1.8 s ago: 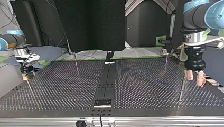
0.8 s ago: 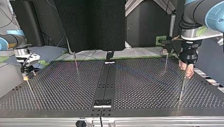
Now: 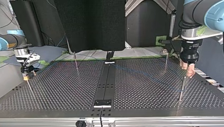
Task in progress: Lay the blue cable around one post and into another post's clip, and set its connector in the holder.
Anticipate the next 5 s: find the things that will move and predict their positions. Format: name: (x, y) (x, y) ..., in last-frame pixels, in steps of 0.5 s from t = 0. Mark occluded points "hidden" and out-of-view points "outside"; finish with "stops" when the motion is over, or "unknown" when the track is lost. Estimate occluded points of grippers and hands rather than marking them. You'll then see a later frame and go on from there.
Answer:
robot's left gripper: (187, 67) (188, 67) (188, 66) (181, 64) (160, 58) (144, 47) (136, 36) (128, 33) (124, 36) (131, 42) (133, 47)

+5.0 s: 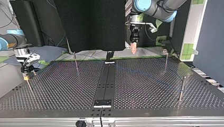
robot's left gripper: (133, 47) (135, 49) (136, 48) (136, 48) (137, 49) stops

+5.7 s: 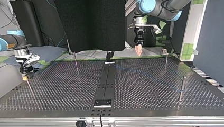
robot's right gripper: (29, 76) (28, 76) (27, 76) (25, 76) (24, 75) (23, 74) (24, 73) (25, 72) (26, 71) (27, 69) (29, 67)

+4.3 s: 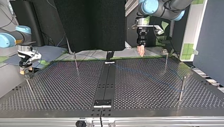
robot's left gripper: (141, 50) (141, 50) (141, 50) (141, 50) (139, 49) (135, 41) (133, 40) (133, 38) (133, 37) stops
robot's right gripper: (26, 70) (28, 68) (31, 65) (42, 64) (53, 64) (62, 62) (74, 56) (88, 52) (99, 45) (100, 43) (103, 43)

